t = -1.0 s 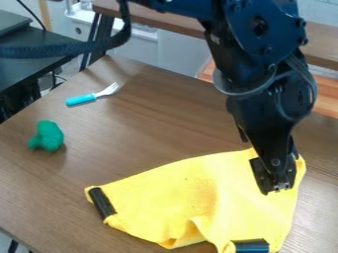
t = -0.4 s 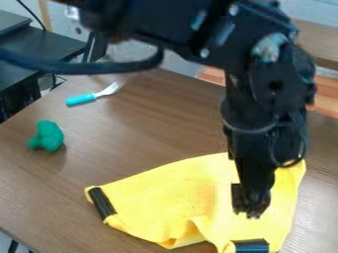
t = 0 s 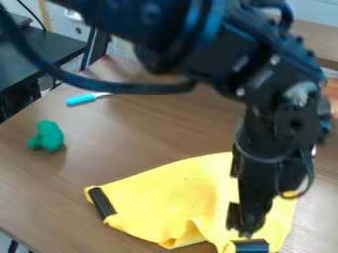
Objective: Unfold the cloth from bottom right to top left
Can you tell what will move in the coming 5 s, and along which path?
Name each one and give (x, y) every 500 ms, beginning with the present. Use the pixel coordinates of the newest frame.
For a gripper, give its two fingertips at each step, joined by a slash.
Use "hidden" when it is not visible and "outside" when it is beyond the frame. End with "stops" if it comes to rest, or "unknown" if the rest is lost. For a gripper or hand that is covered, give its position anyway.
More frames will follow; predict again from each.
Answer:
yellow cloth: (211, 200) (211, 200) (211, 200) (211, 200) (211, 199) (212, 198) (213, 195) (213, 190) (212, 185) (211, 180) (209, 175)
pink ball: hidden hidden hidden hidden hidden hidden hidden hidden (211, 181) (212, 187) (212, 189)
black robot gripper: (245, 237)/(237, 221) (241, 251)/(233, 242) outside outside (204, 251)/(211, 247) (204, 249)/(210, 242) (215, 223)/(221, 214) (218, 173)/(224, 166) (204, 129)/(210, 124) (180, 115)/(186, 108) (168, 110)/(173, 102)

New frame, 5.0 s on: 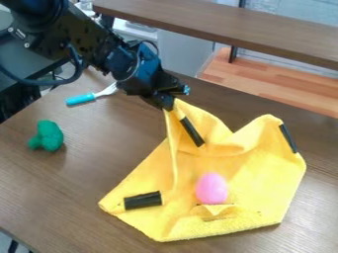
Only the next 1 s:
yellow cloth: (209, 175) (203, 170) (197, 165)
black robot gripper: (168, 110)/(173, 102) (156, 102)/(161, 97) (143, 94)/(149, 91)

